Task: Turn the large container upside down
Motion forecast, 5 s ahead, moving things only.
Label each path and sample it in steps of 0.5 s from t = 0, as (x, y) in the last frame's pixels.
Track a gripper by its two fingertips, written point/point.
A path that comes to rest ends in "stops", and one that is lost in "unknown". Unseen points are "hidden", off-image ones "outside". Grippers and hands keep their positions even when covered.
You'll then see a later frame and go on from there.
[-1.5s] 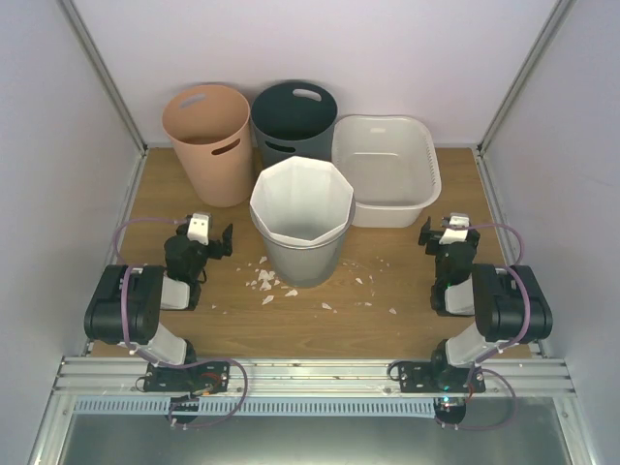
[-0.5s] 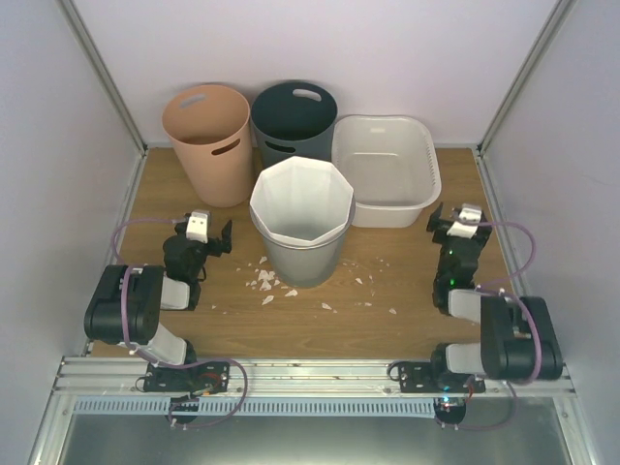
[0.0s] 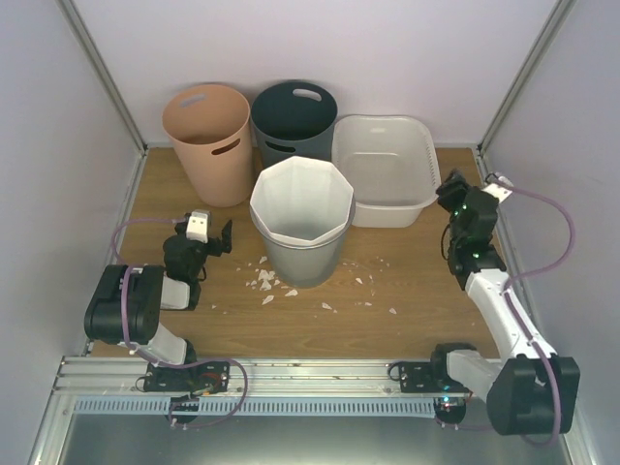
white rectangular tub: (385, 171) (384, 170) (384, 168) (387, 167) (396, 165) (425, 160) (461, 164) (460, 158) (460, 149) (479, 138) (468, 115)
robot's right gripper: (454, 170)/(473, 188) (394, 177)/(396, 203) (378, 189)/(375, 214) (375, 196)/(373, 212) (378, 206)/(377, 209) (433, 211)/(435, 214) (468, 206)/(471, 208) (456, 185)/(459, 186) (457, 181)/(460, 182) (482, 191)/(485, 194) (467, 174)/(470, 177)

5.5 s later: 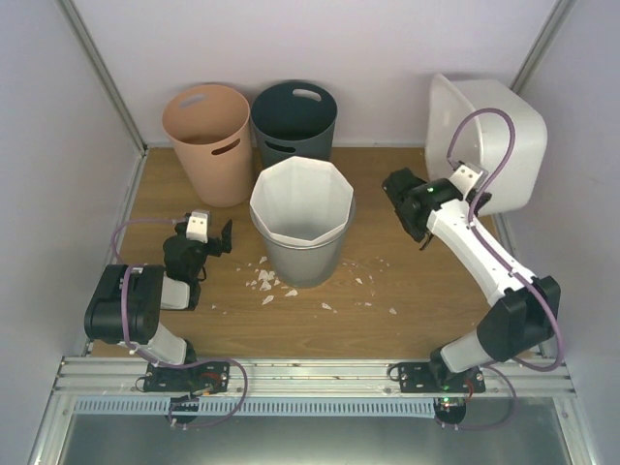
white rectangular tub: (484, 145) (492, 171) (479, 161) (466, 158) (464, 158) (445, 167) (446, 175) (471, 138) (511, 112) (508, 94) (500, 110)
robot's right gripper: (487, 194)/(490, 196) (484, 208)/(486, 210) (466, 200)/(469, 202) (454, 203)/(457, 204) (452, 204)/(455, 205) (438, 214)/(441, 215) (454, 221)/(457, 223) (472, 206)/(475, 209) (491, 190)/(494, 195) (482, 180)/(484, 185) (484, 169)/(487, 172)

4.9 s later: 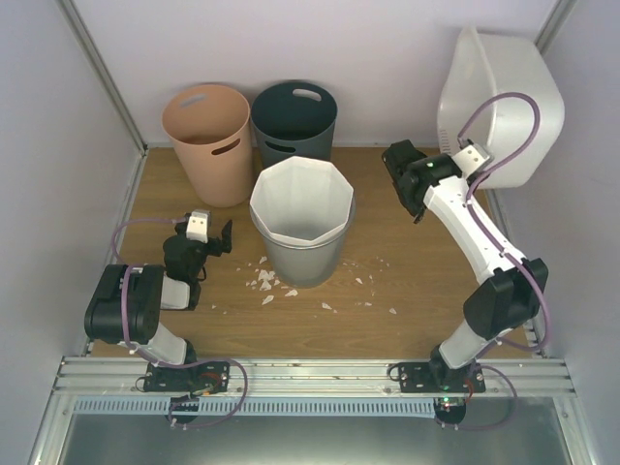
white rectangular tub: (501, 108) (494, 118) (477, 118) (474, 144) (460, 158) (452, 165) (482, 134) (499, 131) (518, 116) (502, 120) (457, 150)
robot's right gripper: (485, 171)/(488, 175) (486, 176)/(489, 180) (473, 188)/(476, 191) (473, 213)/(476, 216) (462, 222)/(466, 225) (462, 219)/(465, 222) (480, 191)/(484, 194) (489, 184)/(492, 187) (500, 187)/(502, 191) (487, 175)/(491, 178) (469, 195)/(473, 196)

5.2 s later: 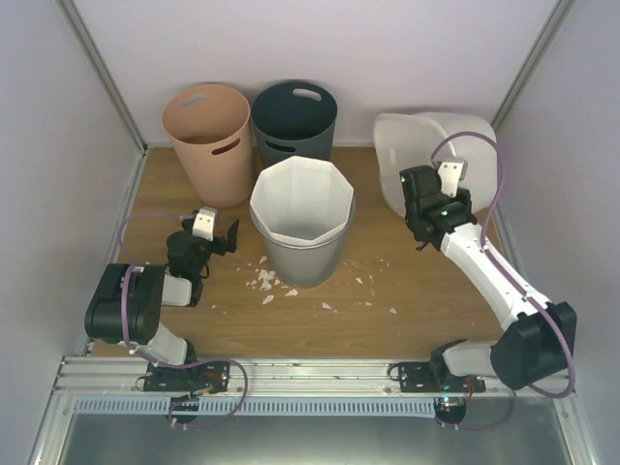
white rectangular tub: (437, 165) (430, 160) (445, 137) (433, 145) (424, 160) (420, 169) (414, 175) (406, 181) (406, 181) (409, 181) (440, 181)
robot's right gripper: (464, 193)/(468, 193) (461, 177)/(465, 177) (472, 152)/(476, 151) (452, 159)/(454, 157) (439, 173)/(441, 171) (436, 189)/(447, 182) (424, 208)/(443, 194) (417, 237)/(437, 219) (391, 184)/(427, 169) (368, 170)/(397, 154) (404, 179)/(435, 167)

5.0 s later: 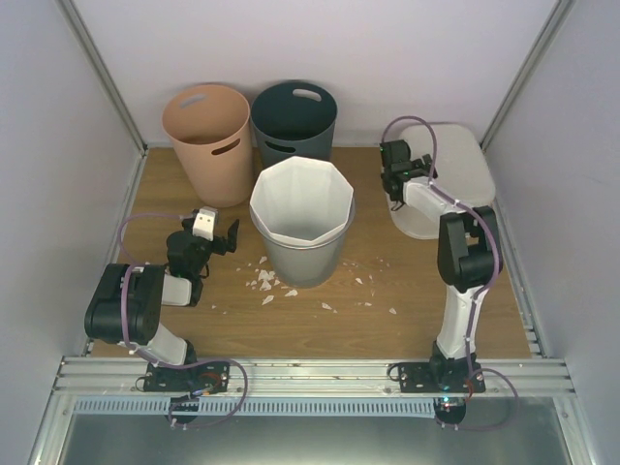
white rectangular tub: (439, 181) (453, 183) stops
white octagonal bin: (302, 218) (302, 218) (302, 218) (302, 218) (302, 218) (302, 218) (305, 217) (310, 206) (311, 176) (340, 138) (387, 103)
grey mesh bin: (302, 227) (302, 227) (302, 227) (302, 227) (302, 227) (302, 227) (306, 227) (307, 225) (302, 216) (301, 211) (302, 210)
robot's left gripper: (206, 212)/(238, 221) (206, 212)/(238, 221) (206, 212)/(238, 221) (207, 212)/(239, 221) (204, 181)/(235, 200) (192, 168)/(226, 193) (192, 171)/(226, 195) (196, 171)/(228, 195) (227, 170)/(247, 211) (260, 183)/(264, 229) (290, 198)/(283, 240)
robot's right gripper: (401, 178)/(432, 165) (417, 179)/(448, 167) (415, 159)/(444, 147) (422, 76)/(468, 68) (362, 155)/(390, 145) (336, 178)/(356, 165) (342, 176)/(345, 174) (340, 173)/(341, 173) (351, 133)/(352, 133) (395, 106)/(396, 106) (465, 82)/(466, 82)

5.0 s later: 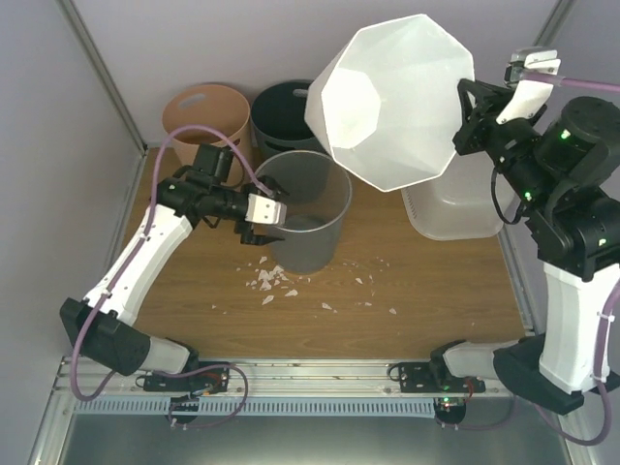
white octagonal bin: (387, 103) (401, 111) (399, 136) (387, 153) (380, 160) (379, 166) (380, 170) (380, 173) (378, 184) (375, 195) (372, 201)
grey mesh bin: (302, 210) (301, 210) (279, 208) (235, 203) (197, 194) (178, 204) (173, 207) stops
robot's left gripper: (289, 197)/(283, 239) (280, 222)/(274, 240) (258, 225)/(256, 232) (198, 228)/(197, 235) (170, 221)/(170, 224) (147, 232)/(147, 236) (142, 218)/(139, 239) (149, 183)/(148, 222) (249, 158)/(249, 210) (351, 209)/(335, 242) (365, 212)/(349, 240)
robot's right gripper: (465, 82)/(466, 82) (467, 95)/(468, 95) (454, 121)/(455, 121) (436, 132)/(437, 132) (426, 136)/(427, 136) (424, 142)/(425, 142) (423, 146)/(424, 146) (425, 146)/(426, 146) (420, 159)/(421, 159) (417, 171)/(418, 171) (415, 174)/(416, 174)

